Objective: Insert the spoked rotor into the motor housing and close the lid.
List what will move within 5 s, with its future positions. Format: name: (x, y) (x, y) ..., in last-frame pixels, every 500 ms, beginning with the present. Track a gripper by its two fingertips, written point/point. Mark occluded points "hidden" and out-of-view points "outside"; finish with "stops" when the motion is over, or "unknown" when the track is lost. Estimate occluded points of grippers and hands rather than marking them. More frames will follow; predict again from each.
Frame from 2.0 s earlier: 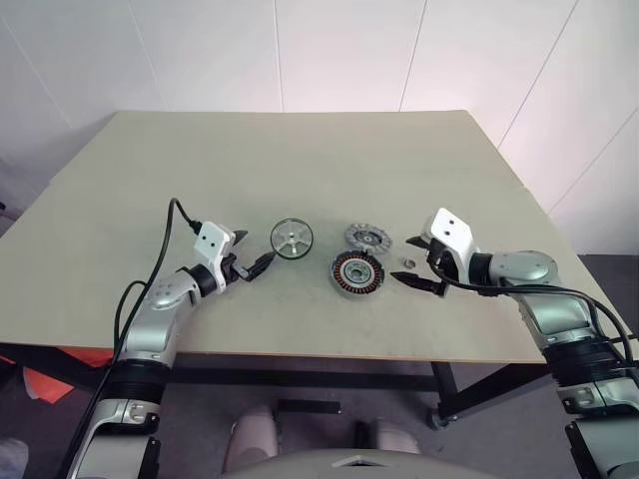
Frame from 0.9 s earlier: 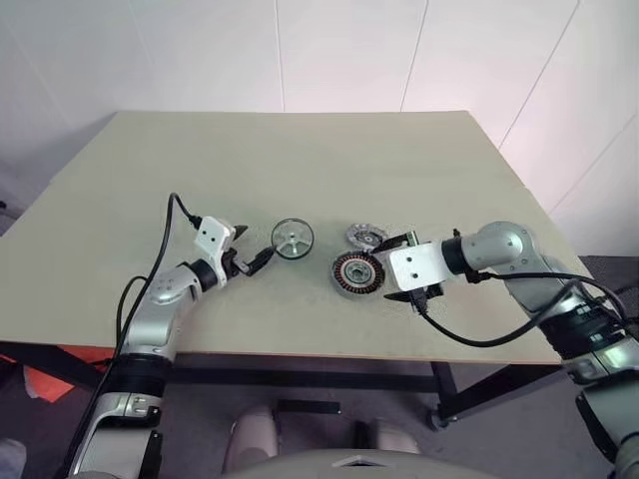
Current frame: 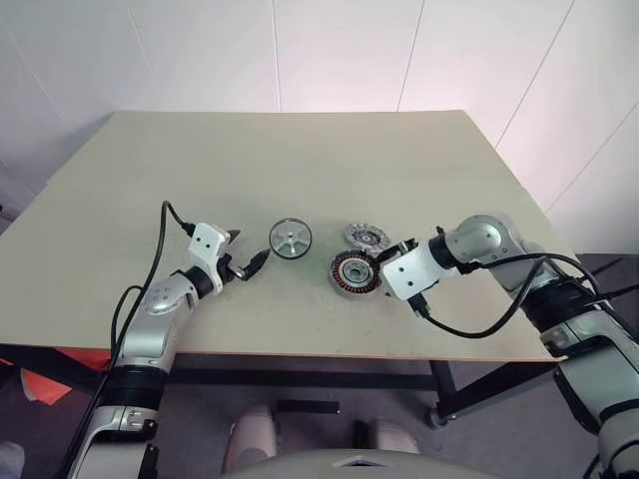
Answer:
spoked rotor: (291, 238) (290, 238) (288, 238) (283, 238) (273, 237) (267, 237) (268, 238) (268, 238) (270, 238) (273, 238) (277, 238)
motor housing with copper coils: (355, 274) (354, 274) (352, 273) (345, 268) (330, 253) (321, 247) (317, 247) (319, 250) (321, 248) (324, 250) (327, 251)
round gray motor lid: (366, 238) (365, 238) (363, 238) (357, 236) (347, 227) (336, 220) (329, 217) (332, 217) (334, 217) (337, 219) (341, 221)
left gripper: (270, 249)/(241, 231) (268, 249)/(239, 232) (267, 251)/(236, 234) (264, 252)/(234, 235) (263, 253)/(233, 236) (262, 256)/(232, 237) (263, 258)/(233, 240) (262, 258)/(231, 241) (265, 257)/(235, 238) (277, 254)/(251, 232) (281, 252)/(255, 231)
right gripper: (385, 294)/(373, 261) (376, 291)/(362, 265) (369, 290)/(357, 269) (357, 283)/(347, 267) (341, 269)/(332, 252) (333, 262)/(322, 245) (332, 260)/(322, 240) (335, 261)/(325, 237) (346, 262)/(342, 233) (378, 269)/(396, 244) (380, 269)/(401, 249)

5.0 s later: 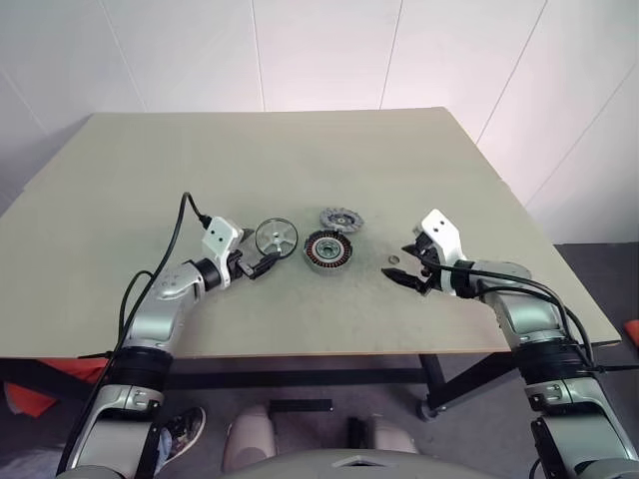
small metal bearing: (393, 259) (394, 260) (356, 243) (328, 250) stops
right gripper: (380, 269)/(401, 249) (390, 263)/(398, 255) (351, 246)/(358, 238) (324, 252)/(330, 245) (323, 253)/(332, 241) (321, 258)/(337, 234) (317, 248)/(328, 233) (314, 238)/(320, 234) (318, 242)/(322, 238) (324, 249)/(328, 245) (330, 243)/(334, 240)

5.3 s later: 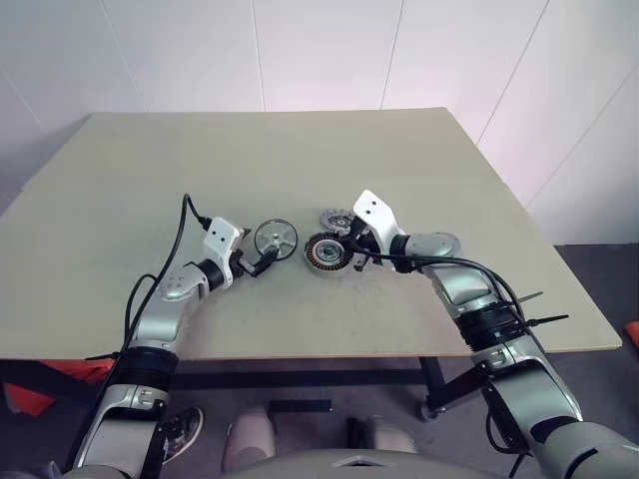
spoked rotor: (277, 239) (277, 239) (277, 239) (277, 239) (275, 238) (276, 238) (283, 238) (276, 236) (318, 236) (329, 239) (325, 243)
left gripper: (278, 249)/(251, 230) (278, 249)/(251, 230) (278, 249)/(251, 230) (279, 249)/(252, 230) (277, 241)/(249, 229) (278, 234)/(254, 230) (290, 237)/(283, 239) (281, 233)/(278, 237) (323, 232)/(319, 237) (334, 231)/(330, 237) (332, 227)/(328, 234)
right gripper: (334, 239)/(338, 237) (332, 244)/(336, 241) (330, 244)/(334, 240) (324, 247)/(328, 243) (332, 234)/(336, 230) (343, 218)/(347, 214) (345, 217)/(349, 213) (372, 205)/(376, 201) (396, 201)/(400, 196) (405, 201)/(409, 196) (405, 201)/(409, 196)

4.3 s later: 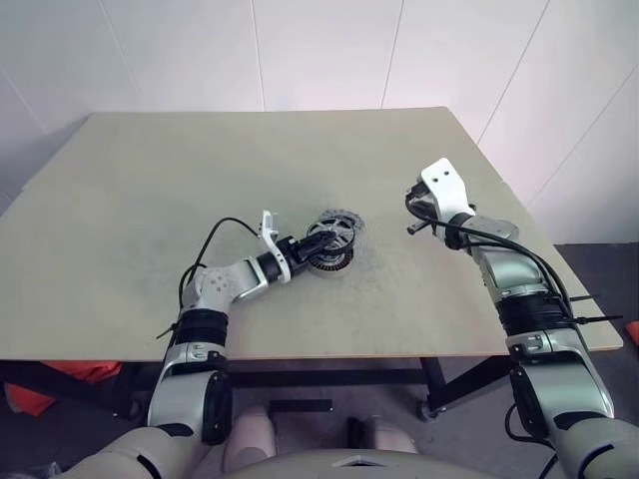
spoked rotor: (330, 237) (327, 242) (324, 247) (325, 254) (325, 257) (326, 257) (327, 257) (326, 257) (327, 257) (323, 257) (318, 239)
motor housing with copper coils: (329, 254) (327, 254) (326, 255) (326, 259) (325, 261) (326, 261) (327, 261) (326, 261) (327, 261) (323, 261) (318, 243)
round gray motor lid: (341, 222) (344, 224) (348, 227) (356, 234) (360, 237) (361, 237) (362, 237) (360, 237) (358, 236) (353, 236) (361, 249)
left gripper: (335, 233)/(332, 238) (333, 229)/(329, 235) (329, 222)/(325, 229) (321, 206)/(318, 212) (308, 205)/(304, 210) (293, 211)/(289, 216) (281, 217)/(278, 223) (279, 223)/(277, 229) (274, 230)/(272, 235) stops
right gripper: (405, 201)/(409, 196) (405, 201)/(409, 196) (402, 201)/(406, 196) (385, 202)/(388, 198) (368, 209)/(372, 205) (358, 224)/(363, 220) (353, 244)/(355, 237) (363, 272)/(351, 256) (358, 268)/(349, 252) (351, 269)/(341, 252) (341, 266)/(332, 253)

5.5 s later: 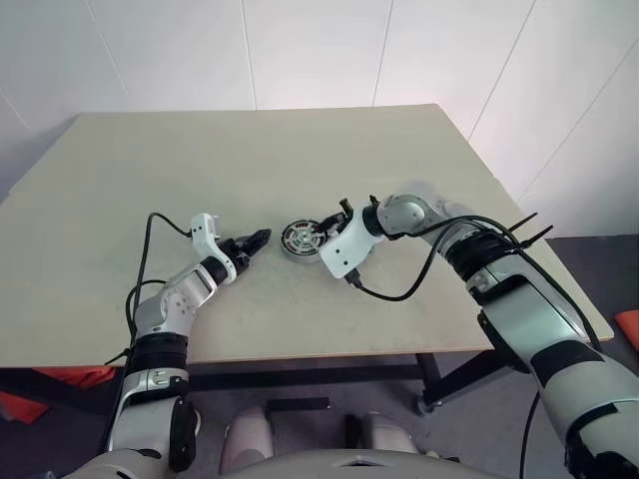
round gray motor lid: (348, 237) (352, 239) (360, 242) (360, 242) (358, 237) (354, 223) (350, 214) (350, 213) (350, 213) (313, 225) (313, 227)
right gripper: (324, 249)/(315, 231) (321, 181)/(332, 163) (397, 249)/(395, 242) (389, 258)/(387, 253) (373, 257)/(372, 251) (354, 237)/(354, 231) (341, 221)/(342, 215) (337, 211)/(337, 204) (333, 201)/(332, 194) (295, 179)/(293, 173) (295, 226)/(321, 211)

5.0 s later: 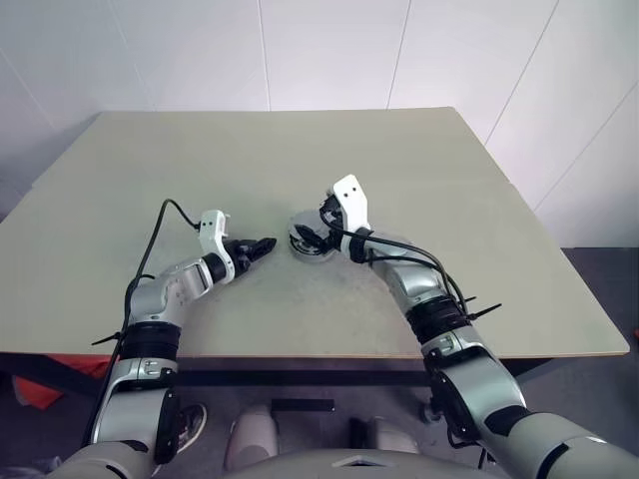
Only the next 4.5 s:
round gray motor lid: (313, 227) (310, 227) (309, 228) (308, 232) (308, 238) (309, 240) stops
right gripper: (295, 226)/(321, 211) (293, 226)/(317, 210) (290, 227)/(314, 211) (293, 231)/(315, 215) (295, 238)/(316, 221) (296, 242)/(316, 224) (298, 246)/(316, 226) stops

